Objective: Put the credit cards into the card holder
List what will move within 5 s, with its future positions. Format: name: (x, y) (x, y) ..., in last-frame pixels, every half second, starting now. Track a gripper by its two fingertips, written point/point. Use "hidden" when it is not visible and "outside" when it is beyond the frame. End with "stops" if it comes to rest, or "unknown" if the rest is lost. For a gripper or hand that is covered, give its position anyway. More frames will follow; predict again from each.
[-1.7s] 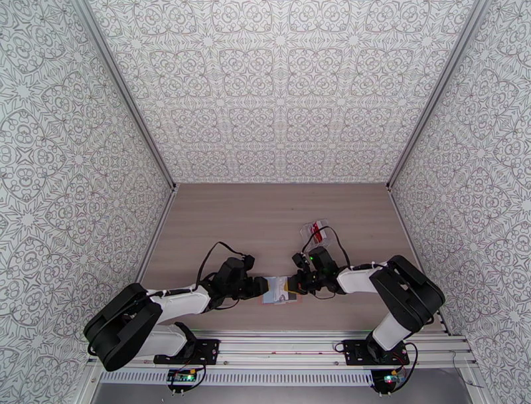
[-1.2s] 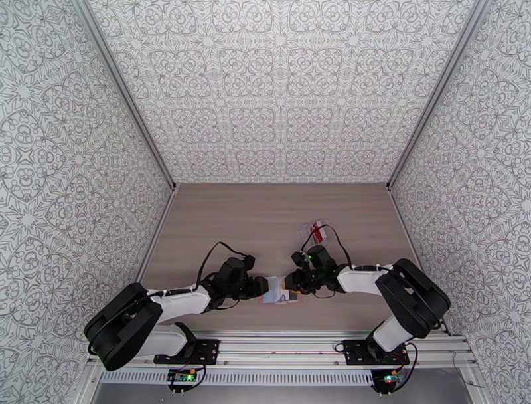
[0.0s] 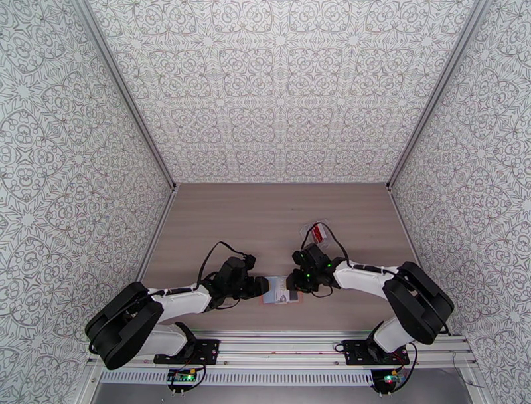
right gripper: (286, 286)/(286, 282) (284, 286)/(284, 282) (282, 287)/(282, 283) (279, 287)/(279, 283) stops

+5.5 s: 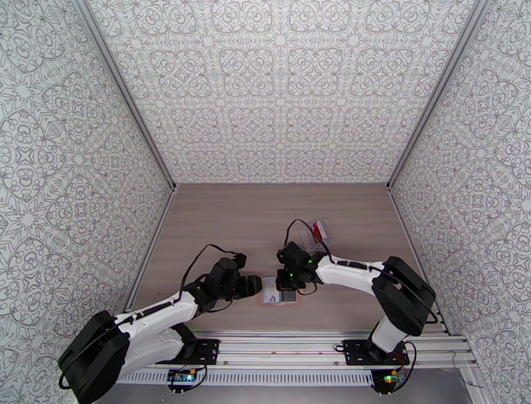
right gripper: (275, 287)/(275, 283) (275, 287)/(275, 283) (275, 287)/(275, 283) (275, 288)/(275, 283) (275, 288)/(275, 283) (275, 288)/(275, 283) (275, 288)/(275, 283) (276, 287)/(276, 283) (280, 285)/(280, 281) (294, 284)/(294, 280) (295, 288)/(294, 285)

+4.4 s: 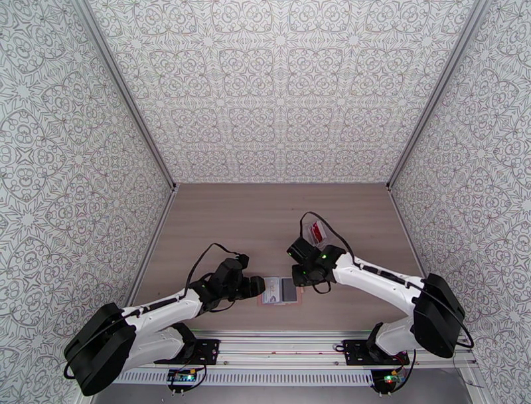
salmon pink card holder: (279, 291) (279, 291) (279, 291) (279, 291) (279, 291) (279, 291) (280, 291) (284, 290) (286, 290) (289, 290) (291, 290)
left gripper: (265, 288)/(265, 283) (265, 288)/(265, 283) (265, 288)/(265, 284) (265, 288)/(265, 284) (265, 288)/(265, 284) (266, 289)/(266, 285) (270, 290)/(270, 286) (273, 289)/(273, 285) (278, 287)/(278, 283) (283, 285)/(283, 281) (288, 286)/(288, 283)
right gripper: (294, 283)/(294, 279) (295, 288)/(294, 284) (295, 291)/(294, 288) stops

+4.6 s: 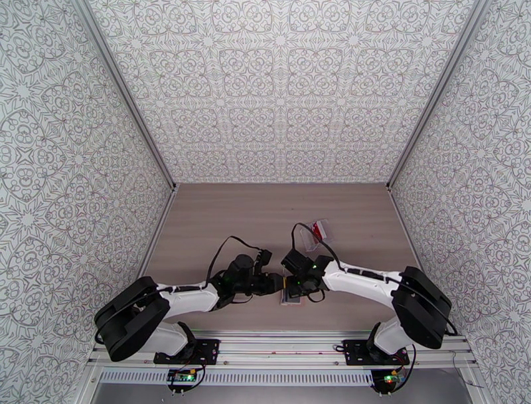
left gripper: (284, 284)/(284, 281) (289, 286)/(289, 283) (295, 288)/(295, 285) (299, 290)/(299, 287) (296, 292)/(296, 287) (287, 289)/(287, 285) (283, 294)/(283, 290) stops
right gripper: (290, 295)/(289, 290) (295, 293)/(294, 288) (300, 292)/(300, 287) (304, 290)/(304, 285) (299, 290)/(299, 285) (297, 289)/(297, 285) stops

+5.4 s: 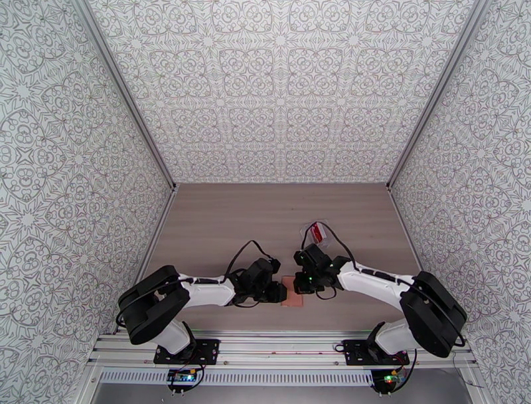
salmon pink card holder: (292, 291) (292, 291) (292, 291) (292, 291) (292, 291) (292, 291) (292, 291) (291, 291) (288, 292) (282, 293) (280, 293)
left gripper: (287, 294)/(287, 290) (287, 294)/(287, 290) (287, 294)/(287, 290) (287, 294)/(287, 290) (287, 294)/(287, 290) (287, 294)/(287, 290) (287, 294)/(287, 290) (287, 294)/(287, 290) (281, 291)/(280, 287) (265, 282)/(264, 278) (248, 269)/(247, 265)
right gripper: (294, 289)/(294, 285) (293, 289)/(293, 285) (292, 289)/(292, 285) (291, 290)/(291, 285) (290, 290)/(290, 286) (289, 291)/(289, 287) (288, 292)/(288, 287) (289, 292)/(289, 288) (287, 293)/(286, 289) (282, 293)/(281, 289) (276, 282)/(276, 278)

